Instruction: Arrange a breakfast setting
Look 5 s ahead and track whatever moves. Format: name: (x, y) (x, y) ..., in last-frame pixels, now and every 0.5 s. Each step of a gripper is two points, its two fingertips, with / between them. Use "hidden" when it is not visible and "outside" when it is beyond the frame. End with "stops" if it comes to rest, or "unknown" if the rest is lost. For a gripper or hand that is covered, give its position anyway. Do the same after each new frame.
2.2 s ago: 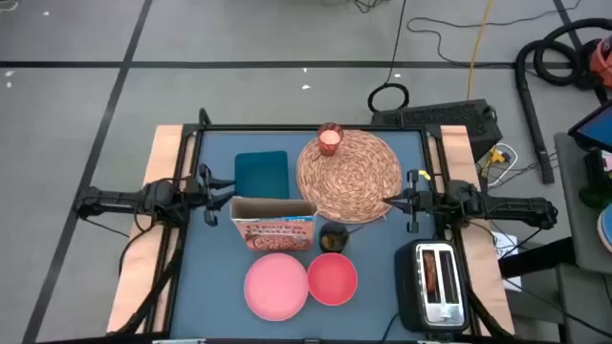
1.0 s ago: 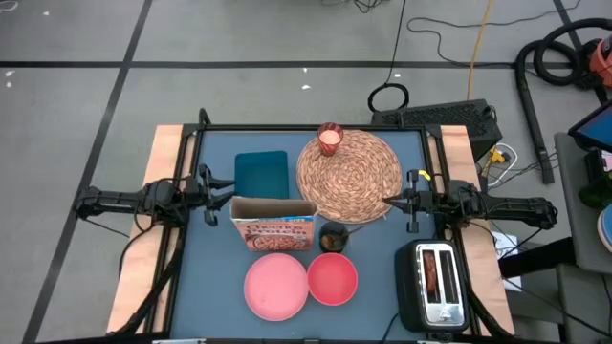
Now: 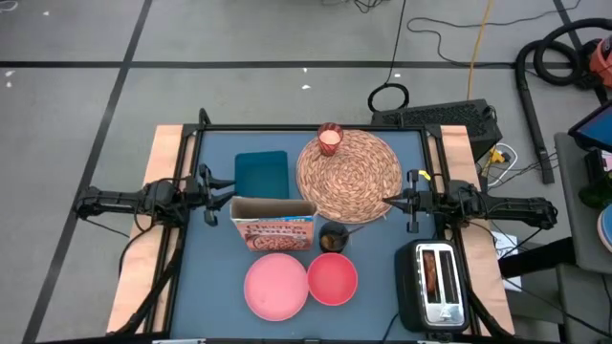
robot's left gripper: (237, 184)/(239, 193) (237, 183)/(239, 193) (237, 183)/(239, 193) (236, 177)/(239, 199) (233, 173)/(237, 197) (223, 174)/(224, 197) (220, 208)/(210, 228) (228, 218)/(216, 238) (240, 220)/(232, 241) (252, 222)/(245, 245) (258, 223)/(251, 246)

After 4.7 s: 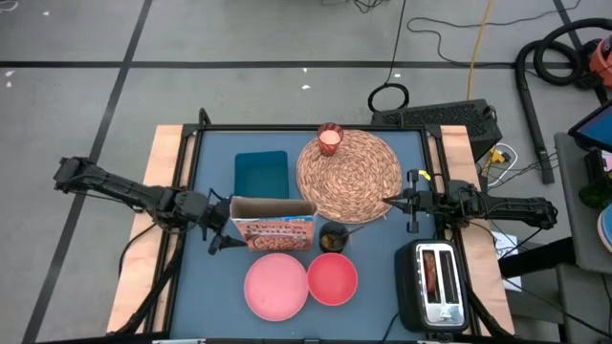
robot's left gripper: (256, 223)/(249, 246) (258, 223)/(251, 246) (258, 223)/(251, 246) (258, 224)/(251, 246) (258, 224)/(251, 246) (259, 219)/(254, 241) (258, 219)/(254, 241) (257, 225)/(255, 235) (257, 228)/(256, 231) stops

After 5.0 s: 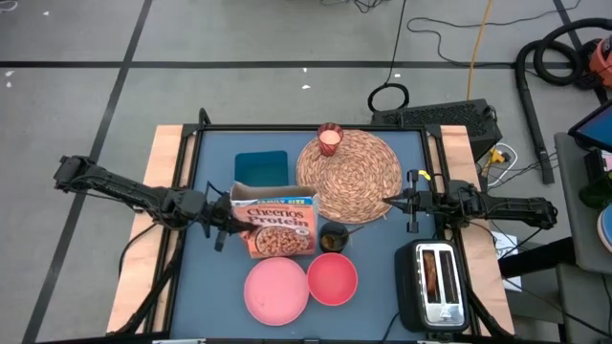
Cheerios cereal box: (274, 220) (268, 208) (260, 198) (260, 189) (267, 190) (274, 187) (278, 189) (282, 190) stops
robot's left gripper: (258, 227)/(258, 227) (252, 218)/(252, 218) (246, 213)/(245, 213) (246, 206)/(246, 206) (251, 202)/(251, 202) (254, 197)/(254, 197) (254, 197)/(254, 198) (257, 198)/(257, 199) stops
robot's right gripper: (383, 202)/(383, 202) (383, 202)/(383, 202) (387, 197)/(387, 197) (405, 185)/(405, 185) (406, 175)/(406, 170) (410, 172)/(407, 156) (371, 161)/(372, 141) (333, 164)/(333, 143) (309, 173)/(307, 153) (310, 181)/(306, 162) (312, 186)/(309, 171)

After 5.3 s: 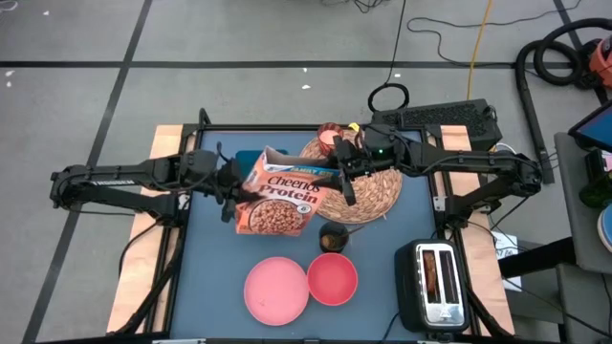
Cheerios cereal box: (285, 193) (285, 192) (285, 191) (285, 185) (287, 175) (293, 169) (298, 160) (300, 149) (299, 146) (298, 142) (298, 140)
robot's left gripper: (261, 196)/(261, 197) (262, 195)/(262, 196) (262, 194)/(262, 196) (262, 191)/(261, 199) (251, 185)/(250, 194) (240, 184)/(239, 193) (226, 188)/(227, 196) (232, 188)/(233, 196) (241, 183)/(242, 198) (251, 173)/(253, 194) (257, 167)/(258, 188)
robot's right gripper: (311, 184)/(310, 174) (310, 178)/(310, 178) (309, 176)/(309, 176) (311, 172)/(311, 172) (322, 160)/(322, 160) (331, 154)/(331, 154) (344, 146)/(344, 146) (346, 132)/(346, 132) stops

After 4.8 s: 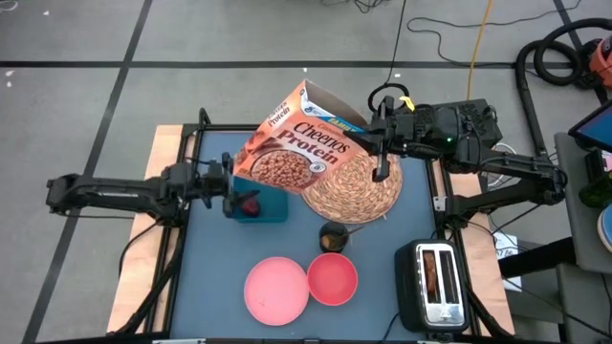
Cheerios cereal box: (298, 140) (294, 139) (281, 137) (270, 136) (267, 134) (267, 133) (268, 134) (269, 134) (270, 146) (276, 173) (286, 204)
robot's left gripper: (259, 171)/(261, 191) (257, 166)/(259, 187) (256, 163)/(257, 185) (253, 161)/(254, 183) (251, 159)/(253, 181) (250, 161)/(251, 177) (250, 161)/(251, 177) (250, 162)/(251, 177) (251, 168)/(251, 183) (252, 187)/(245, 203) (262, 204)/(252, 219)
robot's right gripper: (347, 130)/(347, 130) (344, 127)/(344, 127) (329, 129)/(329, 129) (318, 131)/(318, 131) (320, 129)/(320, 129) (319, 130)/(319, 130) (320, 133)/(320, 126) (340, 149)/(341, 129) (371, 151)/(371, 131) (371, 158)/(371, 139) (371, 159)/(371, 139)

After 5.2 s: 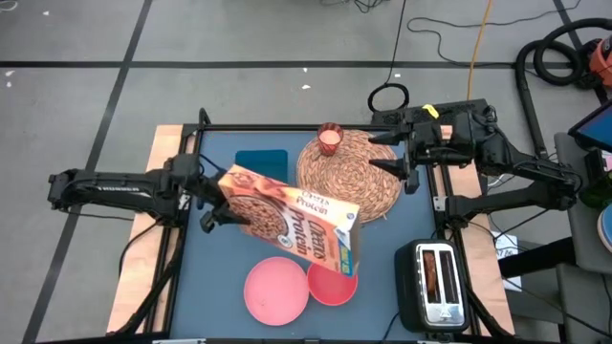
Cheerios cereal box: (292, 218) (297, 225) (293, 224) (292, 221) (296, 228) stops
robot's left gripper: (261, 209)/(251, 223) (258, 215)/(249, 228) (252, 216)/(244, 228) (247, 208)/(239, 222) (254, 216)/(247, 229) stops

